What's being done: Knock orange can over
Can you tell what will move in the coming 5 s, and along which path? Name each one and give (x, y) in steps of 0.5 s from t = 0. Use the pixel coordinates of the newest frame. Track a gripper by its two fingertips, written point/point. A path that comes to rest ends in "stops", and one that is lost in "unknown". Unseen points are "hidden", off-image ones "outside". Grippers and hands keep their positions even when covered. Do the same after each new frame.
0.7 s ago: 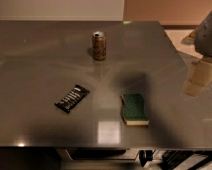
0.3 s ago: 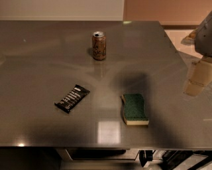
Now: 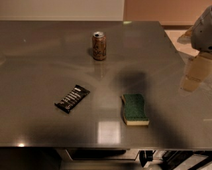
orange soda can: (99, 46) (99, 46) (99, 46) (99, 46) (99, 46) (99, 46) (99, 46) (99, 46) (99, 46) (100, 45) (104, 42)
robot gripper: (184, 93)/(179, 41) (164, 81)/(162, 36) (143, 72)/(146, 33) (124, 66)/(132, 31) (110, 61)/(119, 30) (101, 55)/(110, 31) (96, 52)/(105, 31) (93, 50)/(102, 31) (94, 48)/(100, 35) (96, 45)/(99, 38) (100, 42)/(104, 35)

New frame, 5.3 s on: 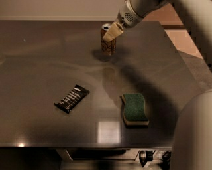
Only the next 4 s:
orange soda can: (108, 39) (121, 39) (131, 42) (132, 50) (132, 59) (131, 64) (129, 66) (126, 69) (120, 75)
robot gripper: (105, 39)/(108, 32) (119, 41)/(120, 33) (130, 45)/(128, 36) (132, 54)/(129, 44) (133, 64)/(128, 54) (132, 69)/(127, 59) (131, 72)/(125, 62) (132, 75)/(121, 61) (138, 81)/(111, 53)

